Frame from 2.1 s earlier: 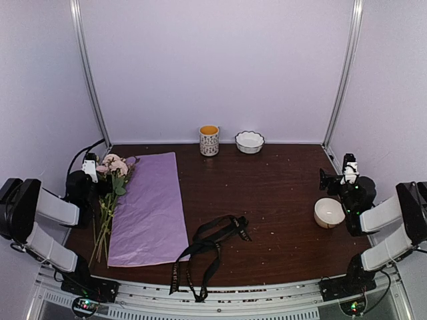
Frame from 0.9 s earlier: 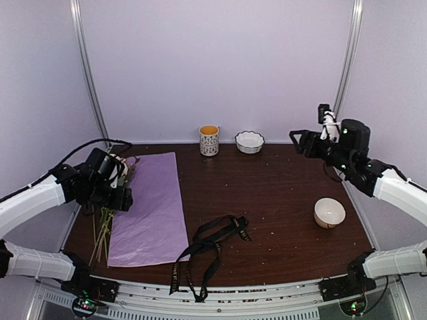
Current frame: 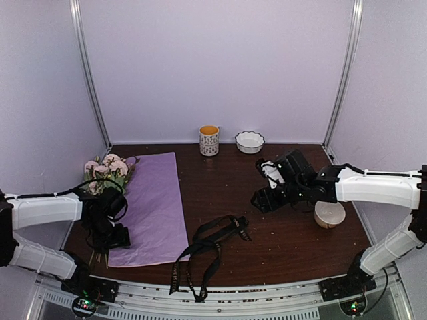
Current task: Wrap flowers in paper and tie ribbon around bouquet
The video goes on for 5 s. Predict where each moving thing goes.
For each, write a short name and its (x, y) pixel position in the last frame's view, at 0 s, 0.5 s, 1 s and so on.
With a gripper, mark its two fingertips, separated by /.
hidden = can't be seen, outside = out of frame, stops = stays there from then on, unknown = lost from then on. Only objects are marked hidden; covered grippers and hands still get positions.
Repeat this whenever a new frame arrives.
purple and pink wrapping paper: (149, 212) (150, 210) (151, 208) (149, 202) stops
black ribbon: (208, 248) (208, 248) (208, 248) (208, 248) (208, 249) (209, 250) (209, 250) (208, 251) (267, 146) (285, 141) (281, 180)
robot's left gripper: (109, 252)/(129, 247) (117, 251)/(117, 251) (116, 237)/(116, 237) (112, 214)/(112, 214) (111, 214)/(111, 214) (115, 210)/(115, 210) (115, 211)/(115, 211) (115, 213)/(115, 213) (114, 212)/(114, 212) stops
robot's right gripper: (251, 202)/(268, 194) (247, 206)/(263, 197) (216, 233)/(232, 216) (200, 262)/(210, 241) (226, 220)/(226, 220) (295, 118)/(301, 117) (194, 250)/(206, 226) (206, 252)/(208, 246) (266, 138)/(266, 138) (303, 119)/(303, 119) (280, 162)/(302, 158)

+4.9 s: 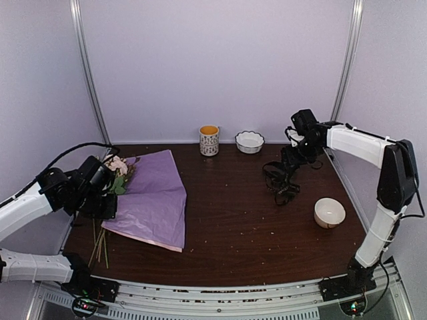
purple and pink wrapping paper: (149, 202) (163, 205) (173, 213) (189, 200) (204, 186) (220, 173) (213, 195) (206, 218) (203, 229) stops
robot's left gripper: (112, 210)/(112, 210) (133, 210)/(133, 210) (153, 218)/(153, 218) (150, 224)/(150, 224) (158, 200)/(158, 200) (197, 136)/(197, 136) (155, 236)/(155, 236) (158, 252)/(158, 252) (160, 255)/(160, 255) stops
robot's right gripper: (283, 163)/(299, 160) (231, 197)/(252, 191) (220, 229)/(237, 230) (201, 220)/(216, 229) (211, 226)/(226, 233) (284, 152)/(298, 158) (267, 204)/(286, 204) (241, 225)/(258, 230) (225, 224)/(243, 230) (230, 215)/(250, 219) (224, 212)/(243, 218)

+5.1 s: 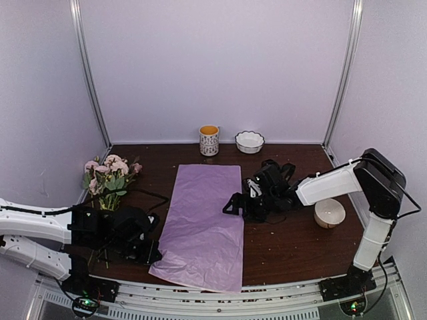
purple and pink wrapping paper: (203, 229) (203, 229) (203, 229) (206, 205) (214, 178) (231, 163) (251, 151) (250, 138) (260, 138) (257, 141) (217, 170)
robot's left gripper: (160, 257)/(160, 257) (160, 257)/(160, 257) (160, 257)/(160, 257) (154, 216)/(177, 234) (144, 184)/(167, 219) (121, 171)/(142, 207) (187, 179)/(203, 219) (182, 147)/(201, 182) (186, 130)/(202, 150) (203, 127)/(203, 127) (165, 112)/(165, 112)
robot's right gripper: (223, 211)/(242, 218) (225, 208)/(236, 219) (226, 207)/(230, 211) (217, 184)/(217, 184) (235, 128)/(235, 128) (276, 107)/(276, 107) (272, 95)/(272, 95) (272, 79)/(272, 79) (275, 77)/(275, 77) (281, 59)/(281, 59) (248, 69)/(254, 70)

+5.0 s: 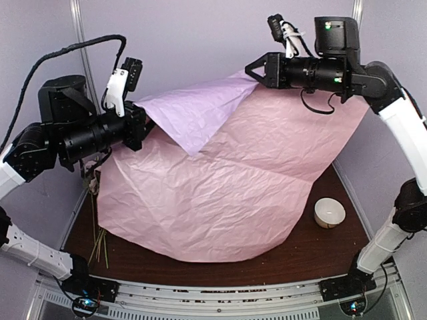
purple and pink wrapping paper: (219, 167) (190, 220) (193, 228) (196, 229) (199, 230) stops
pale peach rose stem: (113, 187) (113, 187) (113, 187) (113, 187) (113, 187) (113, 187) (113, 187) (113, 187) (99, 172) (118, 162) (166, 158)
robot's left gripper: (165, 112)/(165, 112) (156, 163)/(156, 163) (170, 178)/(170, 178) (177, 176)/(180, 178) (154, 142)/(173, 153) (121, 180)/(137, 188) (104, 184)/(116, 185) (110, 187)/(120, 188) (110, 176)/(110, 176) (85, 120)/(85, 120) (156, 140)/(156, 140)
robot's right gripper: (248, 69)/(254, 70) (243, 156)/(256, 154) (259, 195)/(271, 191) (270, 212)/(282, 208) (283, 199)/(296, 196) (280, 193)/(294, 189) (276, 204)/(290, 199) (276, 206)/(290, 201) (279, 200)/(293, 197) (254, 166)/(267, 163) (180, 166)/(196, 163)

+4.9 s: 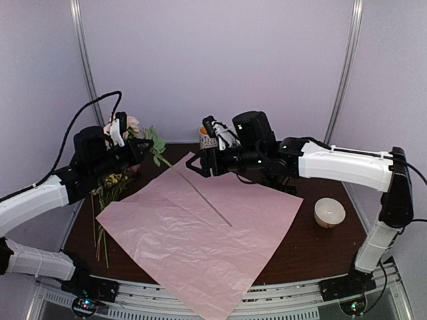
pale peach rose stem: (163, 159) (181, 156) (189, 156) (195, 187) (200, 187) stops
pink rose stem with bud: (93, 189) (93, 189) (93, 189) (93, 189) (93, 189) (93, 189) (92, 189) (92, 189) (102, 167) (125, 120) (155, 89)
robot's left gripper: (151, 142)/(151, 142) (169, 139)/(169, 139) (159, 132)/(177, 130) (109, 178)/(129, 174) (89, 195)/(97, 191) (84, 202)/(92, 196) (91, 207)/(96, 203) (93, 209)/(94, 209) (78, 178)/(78, 178) (81, 143)/(82, 143) (159, 138)/(159, 138)
robot's right gripper: (187, 165)/(202, 161) (187, 185)/(200, 180) (191, 180)/(191, 180) (196, 202)/(212, 203) (205, 185)/(223, 184) (214, 200)/(231, 196) (217, 195)/(234, 191) (223, 182)/(241, 178) (227, 174)/(245, 170) (211, 166)/(226, 159) (164, 165)/(179, 158)

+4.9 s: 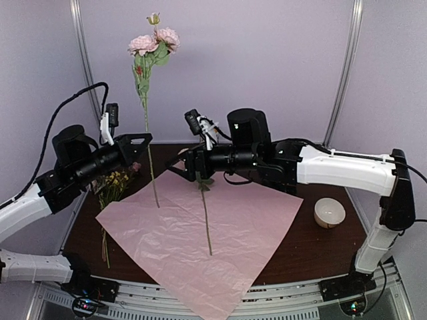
pink rose stem with bud: (148, 88) (177, 103) (195, 144) (213, 188) stops
pink rose stem: (104, 197) (104, 197) (104, 197) (104, 197) (103, 198) (93, 196) (70, 156) (87, 111) (128, 108) (169, 128) (209, 167)
yellow flower sprig: (110, 193) (110, 193) (110, 193) (110, 193) (110, 193) (109, 190) (97, 194) (89, 208) (87, 215) stops
mauve flower stem: (119, 198) (119, 198) (119, 198) (119, 198) (119, 198) (116, 198) (112, 207) (111, 213) stops
robot's left gripper: (150, 137)/(150, 137) (173, 138)/(174, 138) (141, 146)/(159, 140) (85, 193)/(99, 186) (97, 204)/(103, 201) (95, 196)/(95, 196) (60, 150)/(61, 150) (81, 114)/(82, 114) (167, 112)/(167, 112) (191, 112)/(192, 112) (117, 146)/(135, 137)
robot's right gripper: (167, 164)/(181, 157) (166, 166)/(175, 164) (195, 183)/(195, 183) (209, 217)/(218, 217) (214, 211)/(224, 210) (216, 213)/(226, 211) (215, 210)/(225, 209) (213, 208)/(224, 205) (182, 164)/(193, 157) (181, 153)/(182, 153) (206, 192)/(207, 192)

